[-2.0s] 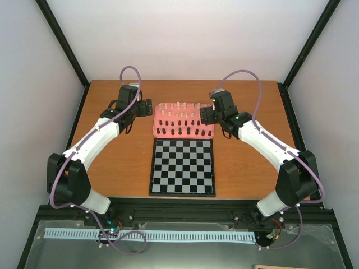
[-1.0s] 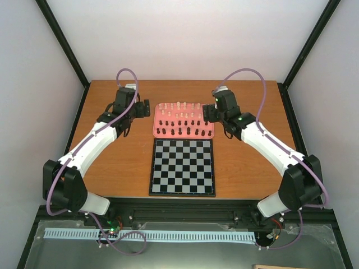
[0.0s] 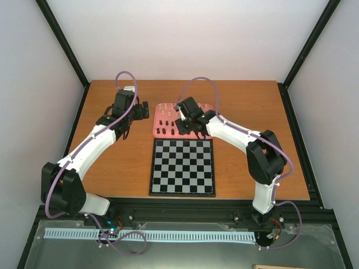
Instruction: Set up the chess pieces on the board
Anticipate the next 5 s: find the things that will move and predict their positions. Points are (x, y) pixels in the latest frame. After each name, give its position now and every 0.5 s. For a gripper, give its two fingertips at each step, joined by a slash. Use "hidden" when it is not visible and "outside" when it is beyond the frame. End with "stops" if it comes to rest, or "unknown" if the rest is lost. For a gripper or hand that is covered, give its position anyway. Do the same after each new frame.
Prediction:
robot's right gripper: (178, 126)/(186, 122) (174, 132)/(182, 128) (175, 131)/(182, 127) (176, 132)/(182, 128) (176, 131)/(183, 128) (179, 127)/(188, 122) (211, 127)/(219, 126) (208, 132)/(215, 130) (206, 131)/(213, 130) (208, 130)/(213, 130) (208, 130)/(210, 130)

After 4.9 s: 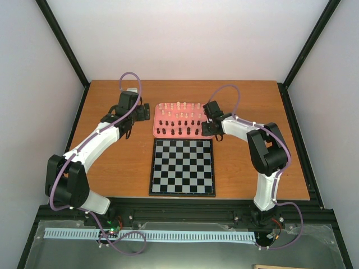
robot's right gripper: (208, 130)/(210, 130) (209, 123)/(211, 123) (205, 131)/(207, 131) (205, 136)/(207, 136) (205, 138)/(207, 138) (205, 140)/(207, 139) (204, 139)/(207, 138) (202, 136)/(211, 134) (201, 131)/(208, 130) (200, 131)/(207, 130) (202, 131)/(204, 131)

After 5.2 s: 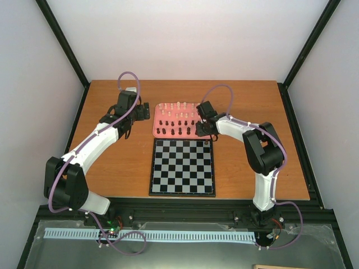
robot's right gripper: (203, 130)/(205, 130) (206, 119)/(208, 119) (208, 140)/(210, 140) (206, 146)/(208, 146) (205, 146)/(206, 146) (205, 146)/(207, 146) (206, 147)/(207, 147) (204, 148)/(208, 147) (200, 145)/(210, 142) (195, 130)/(205, 127) (193, 130)/(202, 128)

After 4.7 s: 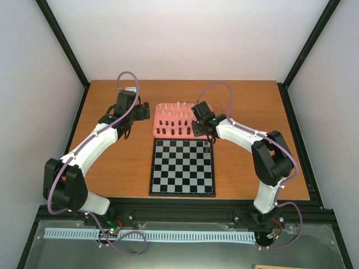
robot's right gripper: (196, 129)/(205, 126) (193, 130)/(201, 128) (194, 130)/(200, 128) (196, 130)/(198, 129) (198, 120)/(201, 120) (208, 134)/(211, 133) (207, 152)/(210, 151) (205, 153)/(208, 152) (205, 154)/(208, 153) (205, 155)/(209, 153) (201, 154)/(210, 151)

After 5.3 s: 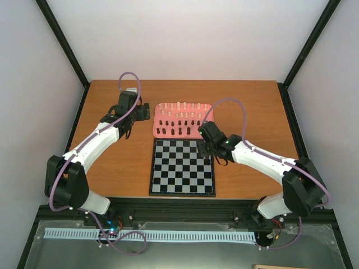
robot's right gripper: (199, 146)/(211, 143) (188, 127)/(198, 124) (184, 126)/(193, 124) (185, 126)/(191, 124) (184, 127)/(191, 125) (181, 128)/(188, 125) (177, 127)/(184, 124) (176, 128)/(182, 125) (176, 130)/(182, 127) stops

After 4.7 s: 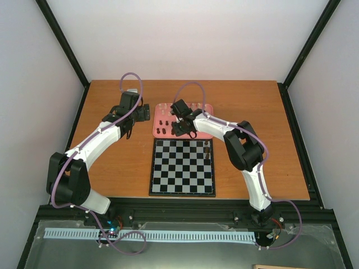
robot's right gripper: (177, 130)/(182, 128) (178, 129)/(180, 128) (179, 117)/(181, 117) (201, 126)/(204, 126) (209, 152)/(211, 151) (209, 158)/(211, 157) (207, 159)/(210, 158) stops

